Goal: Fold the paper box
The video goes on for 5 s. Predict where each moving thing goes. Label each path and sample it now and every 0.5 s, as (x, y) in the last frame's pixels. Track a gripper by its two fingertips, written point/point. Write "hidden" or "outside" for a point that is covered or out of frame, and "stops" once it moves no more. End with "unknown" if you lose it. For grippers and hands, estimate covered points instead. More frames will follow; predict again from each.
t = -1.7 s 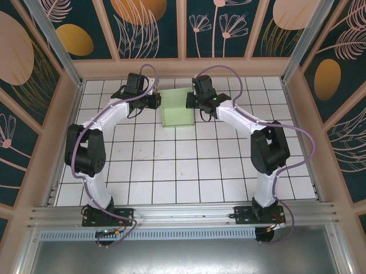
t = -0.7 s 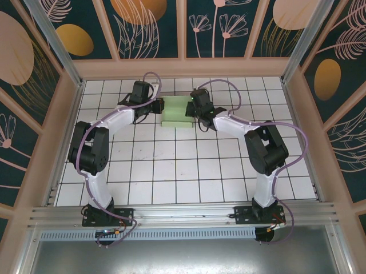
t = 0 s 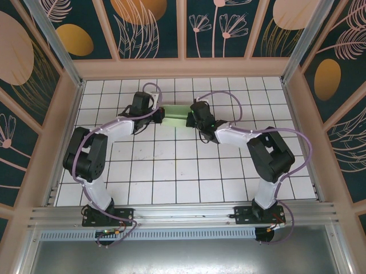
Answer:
light green paper box: (176, 116) (175, 127) (174, 134) (175, 134) (176, 134) (177, 136) stops
robot's left gripper: (163, 112)/(163, 112) (161, 122)/(161, 122) (160, 128)/(160, 128) (160, 128)/(160, 128) (161, 129)/(161, 129) (162, 130)/(162, 130) (162, 130)/(162, 130) (163, 129)/(163, 129) (164, 129)/(164, 129) (164, 129)/(164, 129) (161, 133)/(165, 135)
robot's right gripper: (193, 115)/(193, 115) (192, 122)/(192, 122) (192, 127)/(192, 127) (192, 129)/(192, 129) (191, 131)/(193, 130) (190, 135)/(199, 134) (188, 140)/(204, 136) (192, 144)/(209, 137) (198, 116)/(214, 115) (187, 126)/(203, 124) (186, 127)/(201, 125)

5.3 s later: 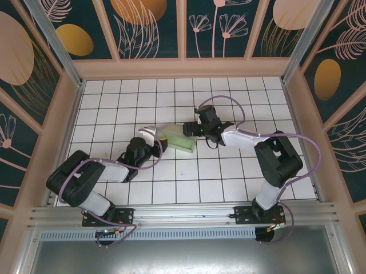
light green paper box: (178, 138) (177, 138) (177, 141) (178, 141) (177, 140) (176, 139) (176, 138) (177, 136) (178, 134) (184, 128) (186, 126)
robot's left gripper: (158, 136)/(166, 138) (146, 134)/(161, 138) (156, 124)/(168, 125) (160, 130)/(168, 130) (162, 131)/(166, 131) (162, 130)/(166, 130) (162, 129)/(165, 128) (162, 128)/(165, 127) (156, 130)/(165, 128) (143, 111)/(161, 117) (162, 120)/(176, 136)
robot's right gripper: (187, 128)/(202, 126) (185, 130)/(200, 127) (185, 135)/(201, 131) (194, 130)/(207, 131) (194, 136)/(205, 140) (192, 135)/(201, 141) (191, 135)/(199, 142) (188, 134)/(193, 141) (189, 134)/(191, 139) (198, 127)/(200, 132) (203, 124)/(204, 129)

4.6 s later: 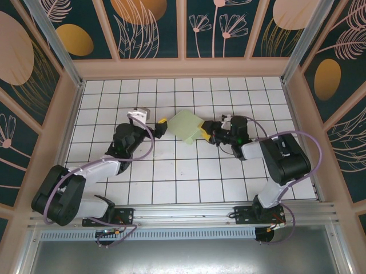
light green paper box: (185, 126) (186, 126) (187, 125) (187, 124) (188, 125) (188, 126) (187, 127) (185, 129) (184, 130) (188, 130) (192, 129)
robot's left gripper: (146, 111)/(164, 118) (165, 121)/(177, 136) (169, 120)/(175, 132) (171, 120)/(176, 129) (171, 119)/(176, 129) (171, 120)/(176, 128) (172, 118)/(179, 130) (175, 123)/(180, 135) (177, 128)/(180, 133) (177, 128)/(179, 132) (181, 125)/(184, 132)
robot's right gripper: (199, 126)/(201, 132) (203, 124)/(204, 129) (202, 127)/(203, 132) (202, 124)/(203, 129) (202, 127)/(203, 133) (201, 128)/(202, 134) (200, 128)/(201, 133) (200, 129)/(201, 134) (200, 130)/(201, 135) (199, 128)/(202, 137) (213, 114)/(219, 122)

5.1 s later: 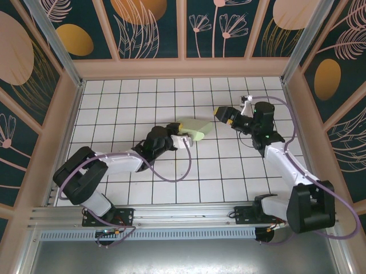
light green paper box: (193, 129) (191, 135) (190, 139) stops
robot's left gripper: (182, 126)/(183, 133) (179, 134)/(180, 142) (178, 139)/(178, 147) (178, 139)/(179, 148) (176, 131)/(178, 145) (175, 135)/(176, 144) (174, 136)/(175, 144) stops
robot's right gripper: (215, 111)/(224, 116) (202, 138)/(212, 123) (198, 152)/(201, 134) (196, 146)/(197, 137) (200, 142)/(201, 134) (202, 144)/(203, 135) (204, 143)/(208, 126) (205, 136)/(208, 129) (202, 135)/(204, 129) (205, 135)/(206, 131) (205, 132)/(205, 132)

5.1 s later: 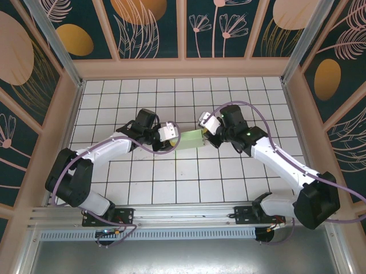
light green paper box: (190, 139) (188, 135) (188, 135) (187, 135) (186, 135) (186, 135) (187, 134) stops
robot's left gripper: (172, 137)/(174, 144) (171, 134)/(174, 141) (170, 133)/(172, 139) (170, 134)/(173, 140) (170, 135)/(173, 141) (171, 134)/(173, 140) (171, 133)/(174, 138) (171, 131)/(174, 137) (172, 131)/(174, 137) (172, 131)/(175, 138) (169, 130)/(174, 142)
robot's right gripper: (205, 132)/(205, 132) (202, 126)/(203, 126) (201, 125)/(201, 125) (201, 126)/(201, 126) (201, 126)/(201, 126) (202, 127)/(202, 127) (202, 124)/(202, 124) (202, 124)/(202, 124) (203, 124)/(203, 124) (203, 127)/(203, 127) (206, 128)/(206, 128)

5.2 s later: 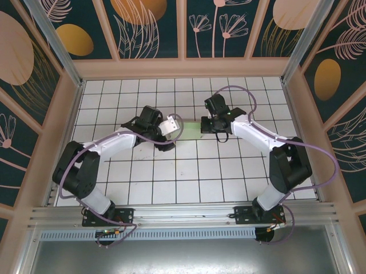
light green paper box: (187, 130) (188, 124) (193, 124) stops
robot's left gripper: (166, 128)/(174, 143) (151, 118)/(168, 130) (162, 108)/(174, 116) (169, 114)/(175, 119) (171, 113)/(174, 116) (174, 116)/(174, 116) (176, 114)/(176, 114) (178, 111)/(178, 111) stops
robot's right gripper: (206, 128)/(206, 128) (206, 124)/(206, 124) (210, 123)/(210, 123) (208, 122)/(208, 122) (208, 122)/(208, 122) (208, 122)/(208, 122) (209, 123)/(209, 123) stops

